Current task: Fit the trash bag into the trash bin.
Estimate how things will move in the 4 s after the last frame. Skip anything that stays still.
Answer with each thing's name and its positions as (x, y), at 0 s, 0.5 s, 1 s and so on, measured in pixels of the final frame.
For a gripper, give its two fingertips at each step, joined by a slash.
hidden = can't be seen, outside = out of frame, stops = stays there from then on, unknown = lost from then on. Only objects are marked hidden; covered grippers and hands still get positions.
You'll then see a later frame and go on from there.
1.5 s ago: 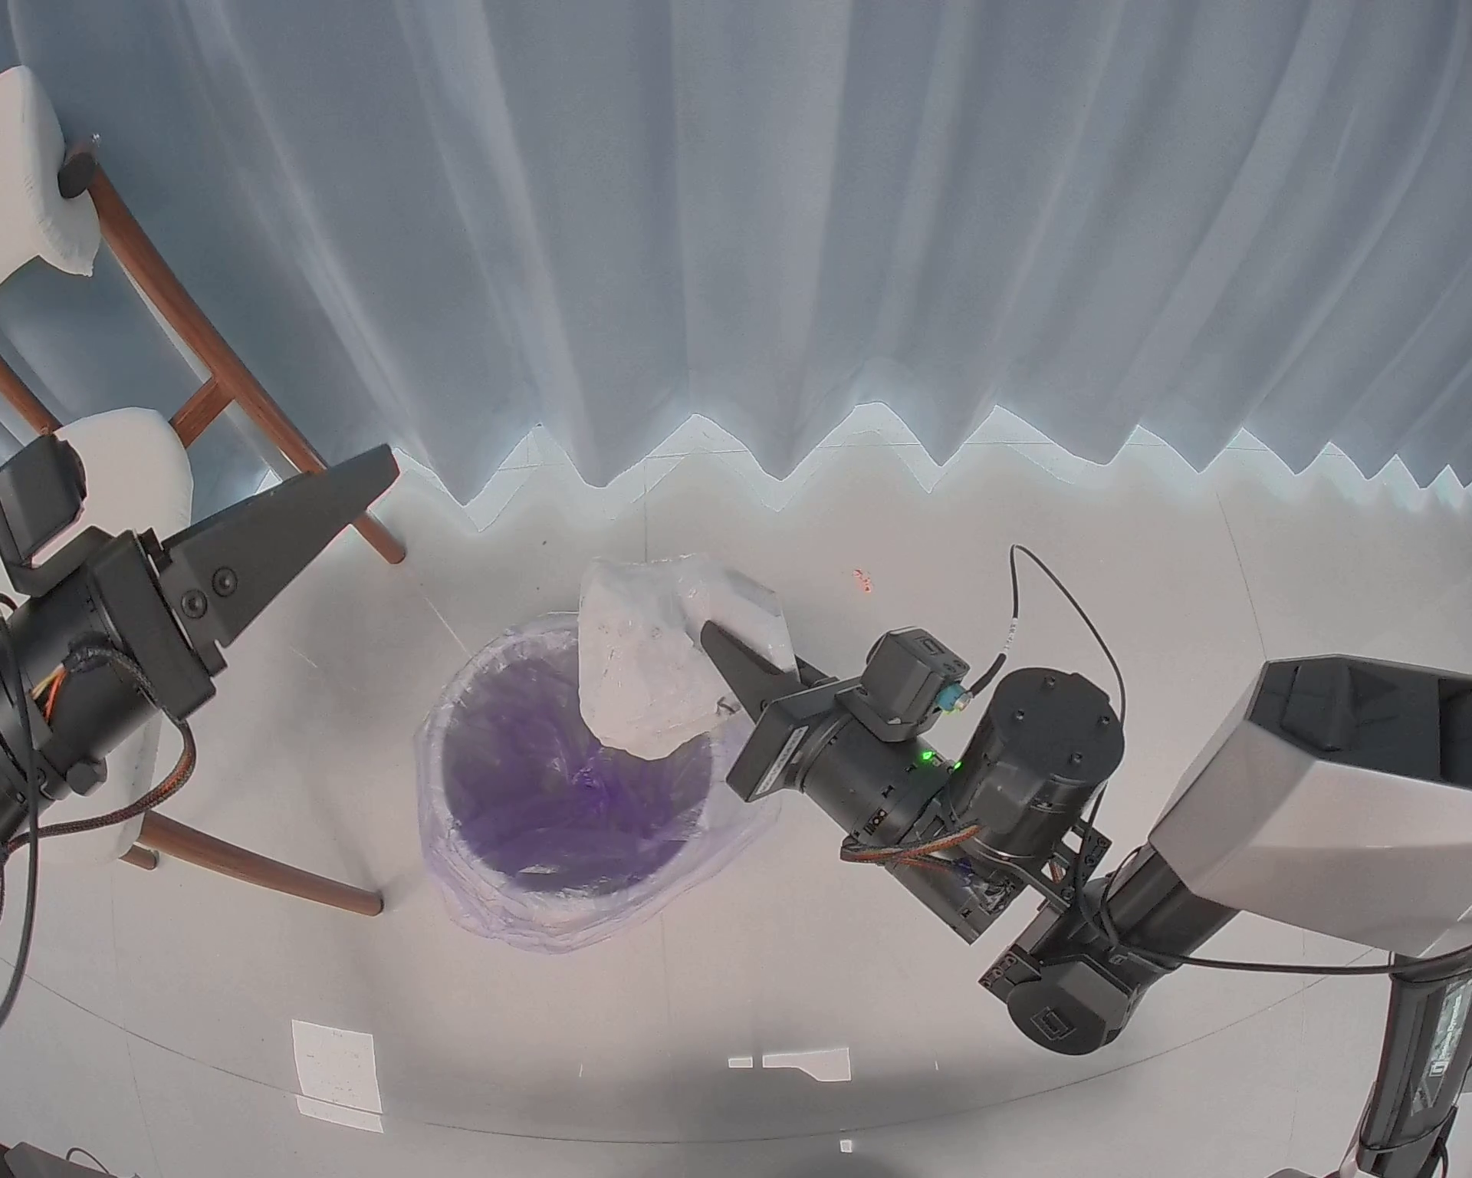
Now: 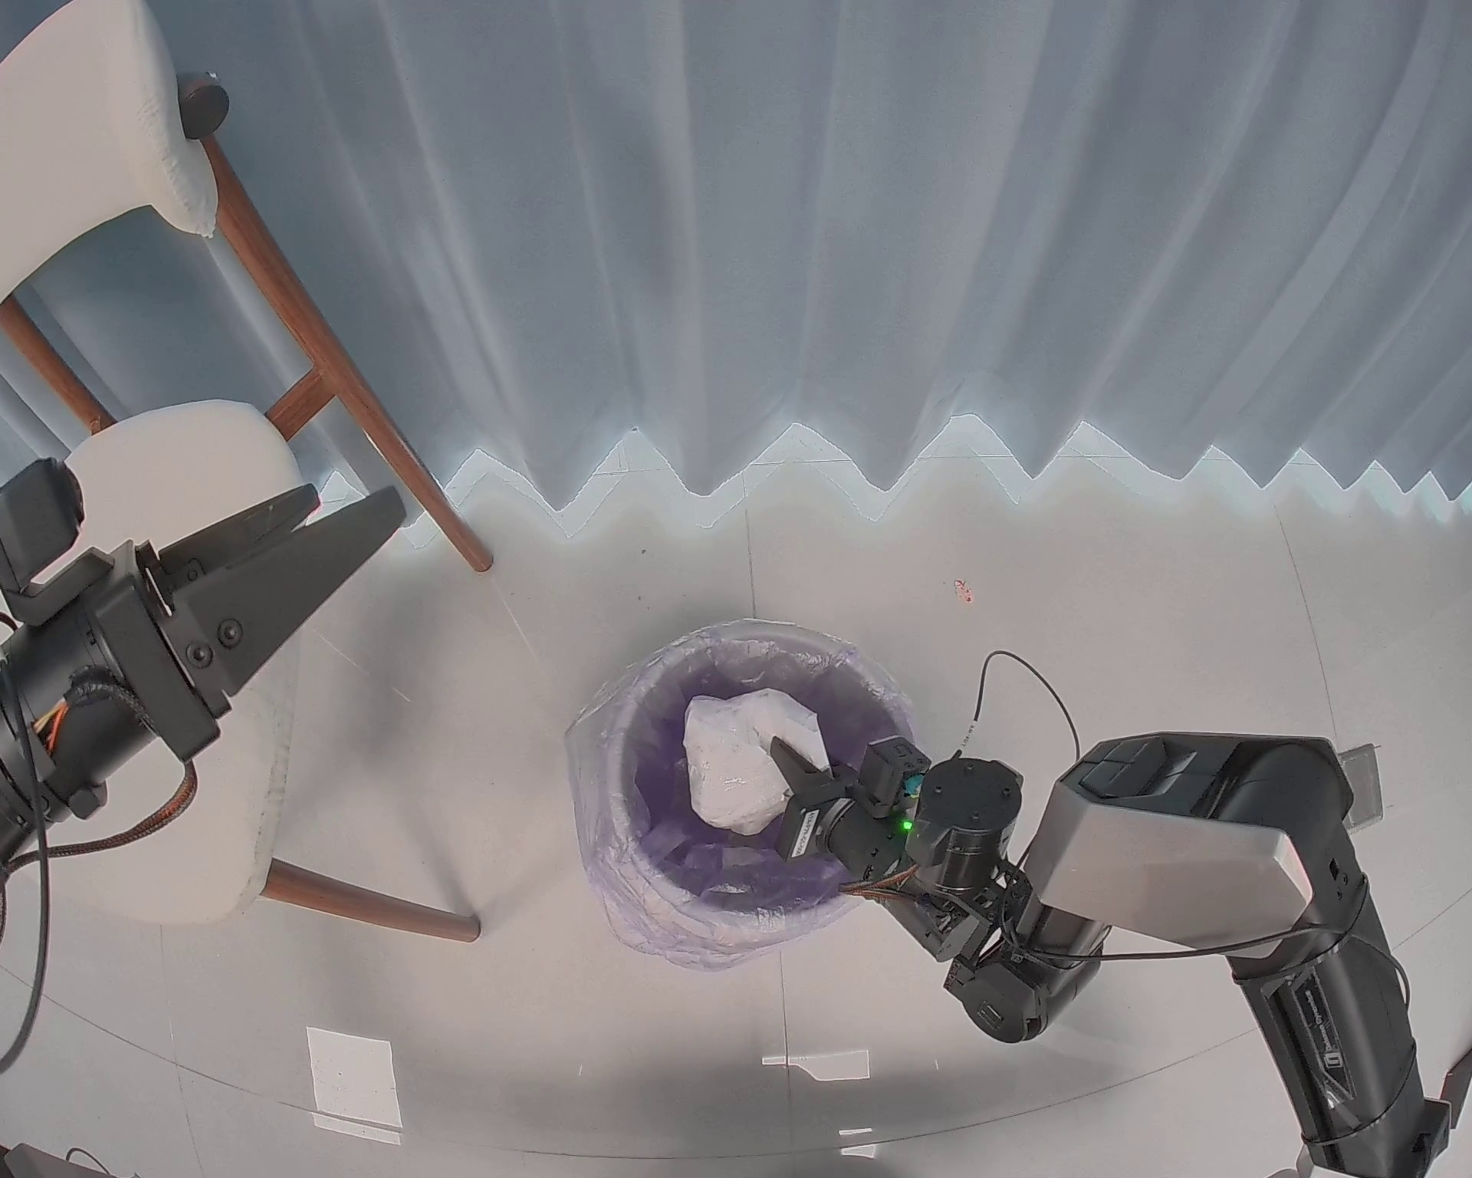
robot's left gripper: (312, 496)/(389, 505) (313, 497)/(390, 507) (311, 495)/(390, 508) (263, 500)/(366, 514) (111, 558)/(205, 550) (107, 925)/(202, 983) (137, 1013)/(255, 1123) (51, 986)/(154, 1029) (95, 1000)/(209, 1076)
robot's right gripper: (776, 750)/(785, 748) (706, 766)/(808, 742) (673, 698)/(793, 678) (818, 471)/(962, 465) (1220, 578)/(1312, 566) (1363, 881)/(1434, 838) (1362, 998)/(1436, 936) (1404, 968)/(1470, 930) (1371, 1008)/(1445, 941)

